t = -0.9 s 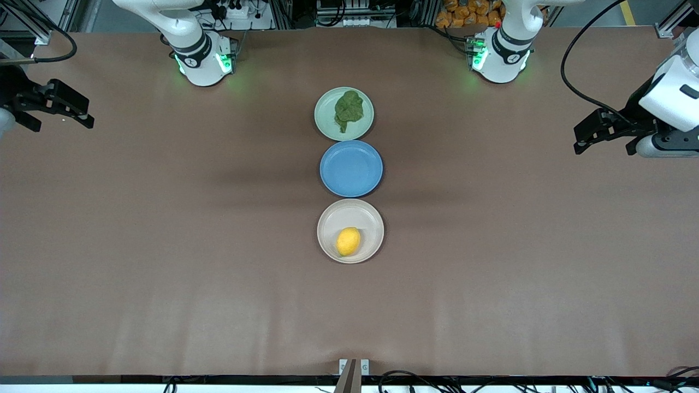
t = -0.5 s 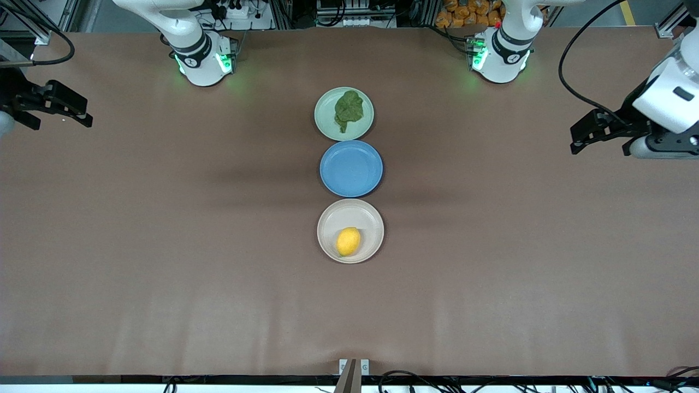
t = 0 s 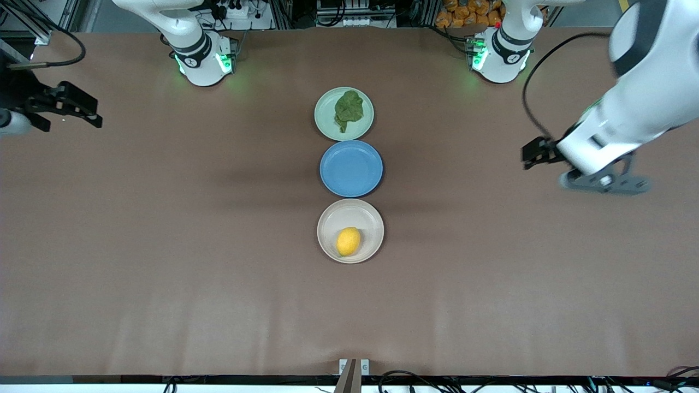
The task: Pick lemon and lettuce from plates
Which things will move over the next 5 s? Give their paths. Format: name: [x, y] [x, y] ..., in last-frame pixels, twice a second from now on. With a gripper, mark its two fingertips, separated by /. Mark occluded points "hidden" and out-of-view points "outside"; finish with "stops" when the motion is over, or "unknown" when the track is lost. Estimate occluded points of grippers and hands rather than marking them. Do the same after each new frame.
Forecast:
yellow lemon: [348, 241] [348, 241] [348, 241] [348, 241] [348, 242] [347, 243] [346, 243] [346, 246] [362, 242] [393, 235] [432, 228]
robot's left gripper: [528, 166]/[571, 170] [449, 196]/[486, 195] [388, 219]/[421, 219] [351, 224]/[381, 229] [342, 228]/[370, 233] [335, 229]/[364, 233] [335, 234]/[355, 235] [335, 236]/[354, 237] [347, 234]/[368, 233] [379, 222]/[400, 219] [426, 225]/[448, 223]
robot's right gripper: [51, 127]/[99, 123] [102, 122]/[149, 116] [135, 111]/[181, 106] [217, 90]/[261, 87] [309, 62]/[346, 60] [333, 66]/[365, 65] [337, 90]/[366, 91] [339, 105]/[366, 106] [338, 110]/[361, 112] [347, 113]/[354, 114] [353, 115]/[354, 115]

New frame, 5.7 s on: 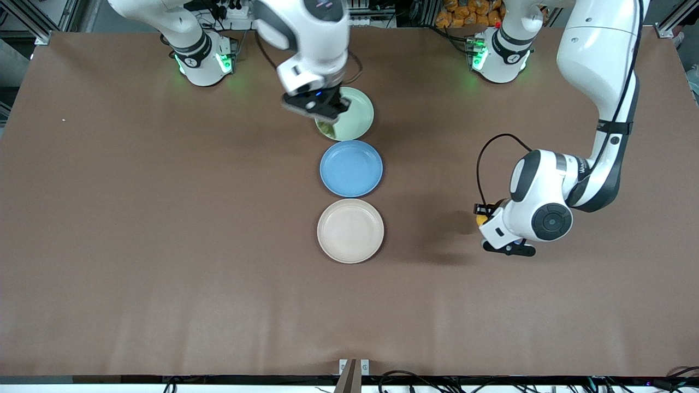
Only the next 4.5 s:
yellow lemon: [488, 219] [503, 215] [505, 215] [514, 210] [509, 217] stops
green lettuce leaf: [328, 117] [253, 159] [176, 196] [150, 214] [159, 221] [167, 221] stops
robot's left gripper: [480, 209]/[502, 212] [496, 203]/[517, 206] [497, 204]/[518, 208] [496, 205]/[525, 211] [502, 215]/[534, 222] [509, 206]/[545, 213] [532, 196]/[573, 202] [569, 158]/[615, 162] [573, 148]/[620, 152] [577, 148]/[625, 151]
robot's right gripper: [323, 116]/[324, 116] [249, 161]/[249, 162] [166, 200]/[166, 200] [140, 219]/[141, 219] [150, 226]/[153, 226] [147, 227]/[164, 231] [110, 210]/[141, 218] [80, 190]/[113, 199] [52, 160]/[88, 168] [31, 135]/[71, 143]

